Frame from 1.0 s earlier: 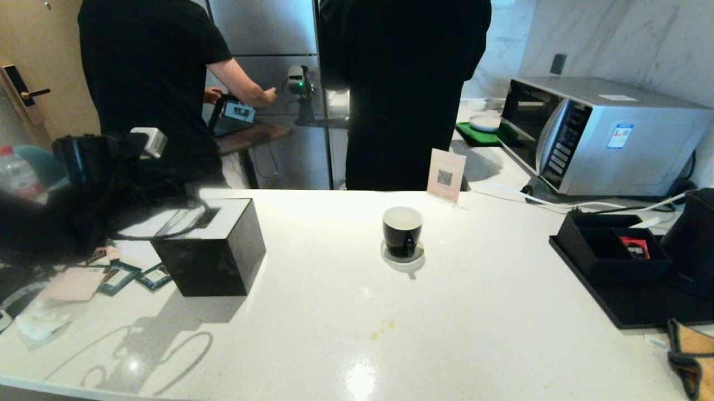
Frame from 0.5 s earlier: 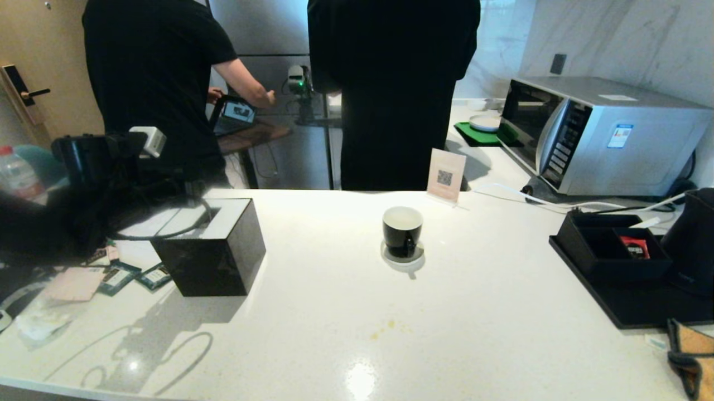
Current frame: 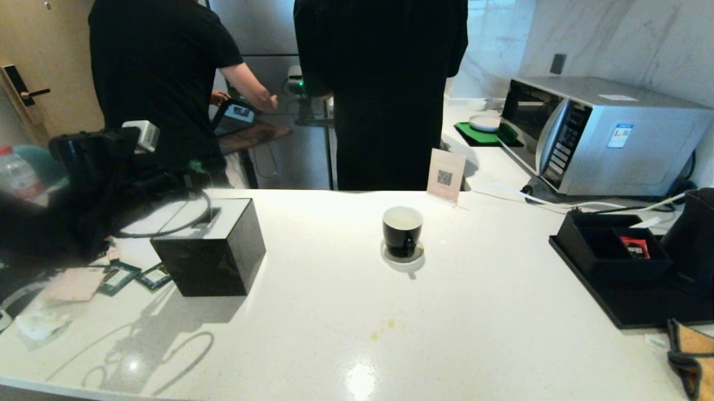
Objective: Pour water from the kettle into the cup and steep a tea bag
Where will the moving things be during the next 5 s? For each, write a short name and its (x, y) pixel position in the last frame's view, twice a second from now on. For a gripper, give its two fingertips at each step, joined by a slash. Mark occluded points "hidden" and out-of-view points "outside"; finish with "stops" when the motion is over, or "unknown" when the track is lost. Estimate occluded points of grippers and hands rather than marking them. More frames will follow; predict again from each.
robot's left gripper: (177, 170)/(220, 167) (175, 166)/(219, 157) (171, 171)/(216, 162) (163, 158)/(210, 149) (153, 144)/(203, 136) (143, 139)/(197, 134) (152, 145)/(178, 144) (161, 160)/(163, 160) (169, 192)/(171, 192) (123, 290)/(125, 290) outside

